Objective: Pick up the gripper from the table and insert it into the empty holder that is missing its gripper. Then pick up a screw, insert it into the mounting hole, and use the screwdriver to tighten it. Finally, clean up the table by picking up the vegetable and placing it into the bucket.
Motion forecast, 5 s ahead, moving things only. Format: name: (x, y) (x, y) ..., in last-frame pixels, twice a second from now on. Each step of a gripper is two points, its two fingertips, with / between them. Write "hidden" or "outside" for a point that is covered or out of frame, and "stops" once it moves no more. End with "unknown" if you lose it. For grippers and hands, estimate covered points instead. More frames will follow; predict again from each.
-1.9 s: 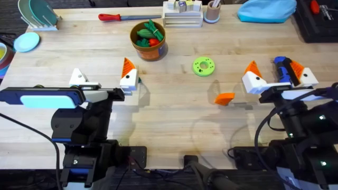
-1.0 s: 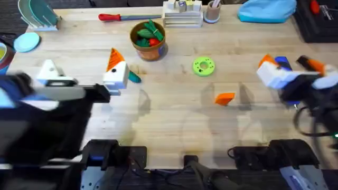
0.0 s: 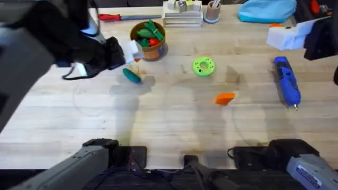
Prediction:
left gripper: (92, 68)/(138, 61) (115, 85)/(144, 72) (113, 66)/(146, 60) (138, 35)/(189, 27) (137, 41)/(189, 48) (136, 47)/(188, 68) (139, 60)/(186, 86) (142, 70)/(185, 94) stops
right gripper: (271, 25)/(323, 17) (270, 26)/(323, 18) (270, 26)/(323, 18) (270, 26)/(323, 18) (270, 26)/(323, 18) (270, 26)/(323, 18) (270, 26)/(323, 18) (270, 26)/(323, 18) (262, 38)/(308, 28) (249, 57)/(284, 44) (236, 76)/(261, 60)

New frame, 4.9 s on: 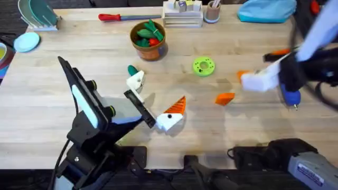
orange gripper finger piece: (224, 99) (224, 99) (224, 99) (224, 99) (225, 98) (211, 84) (180, 66) (162, 69) (155, 71) (154, 72) (154, 74)
right gripper: (238, 73)/(264, 58) (229, 87)/(250, 72) (220, 101)/(236, 85) (221, 102)/(235, 88) (222, 101)/(232, 91) (210, 84)/(215, 82) (182, 64)/(187, 67) (166, 65)/(173, 72) (160, 68)/(168, 75) (159, 70)/(166, 77) (159, 73)/(165, 81)

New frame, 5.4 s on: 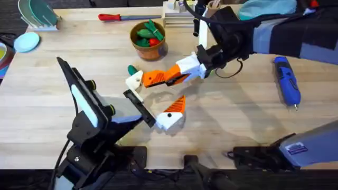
orange gripper finger piece: (155, 78) (156, 78) (159, 80) (162, 81) (161, 82) (157, 83) (154, 84) (156, 86) stops
left gripper: (142, 71)/(184, 95) (143, 71)/(185, 96) (146, 73)/(187, 100) (149, 74)/(189, 104) (151, 75)/(190, 106) (151, 75)/(190, 106) (151, 75)/(190, 107) (154, 77)/(191, 110) (168, 82)/(193, 113) (176, 85)/(193, 114) (176, 85)/(193, 114)
right gripper: (161, 77)/(167, 83) (161, 77)/(168, 85) (165, 79)/(171, 86) (168, 79)/(174, 86) (166, 80)/(172, 86) (161, 80)/(167, 86) (156, 81)/(162, 87) (155, 82)/(162, 87) (158, 78)/(164, 83) (170, 73)/(175, 78) (183, 74)/(187, 77)

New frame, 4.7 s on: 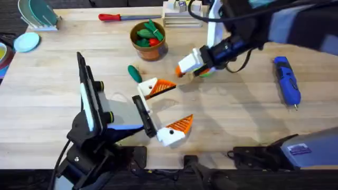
right gripper: (176, 73)/(181, 76) (187, 75)/(191, 77) (195, 73)/(200, 71) (197, 73)/(201, 71) (198, 72)/(202, 70) (199, 69)/(201, 67) (199, 61)/(201, 60) (171, 65)/(174, 64) (147, 78)/(151, 77) (145, 85)/(148, 84) (149, 88)/(152, 87)

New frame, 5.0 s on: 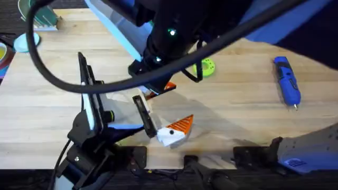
right gripper: (149, 88)/(152, 87) (149, 89)/(153, 87) (143, 84)/(149, 82) (168, 50)/(174, 50) (169, 37)/(173, 36) (158, 48)/(162, 44) (151, 63)/(155, 59) (144, 78)/(147, 73) (143, 83)/(146, 78) (144, 85)/(147, 80) (145, 87)/(147, 81)

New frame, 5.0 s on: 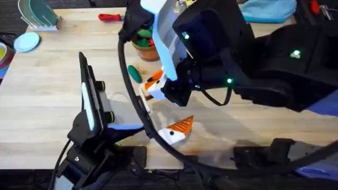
orange gripper finger piece: (158, 89) (159, 89) (159, 89) (160, 90) (166, 100) stops
small black screw: hidden hidden (152, 88) (152, 90) (157, 100) stops
left gripper: (177, 87)/(194, 115) (177, 87)/(193, 115) (177, 87)/(193, 115) (178, 89)/(192, 113) (183, 97)/(186, 102) (183, 98)/(184, 99) stops
right gripper: (145, 87)/(147, 81) (143, 95)/(160, 64) (191, 90)/(209, 60) (226, 115)/(238, 80) (226, 117)/(236, 81) (238, 71)/(268, 49) (269, 60)/(296, 45) (268, 73)/(294, 62) (262, 75)/(293, 68) (266, 75)/(295, 69) (271, 73)/(294, 71)

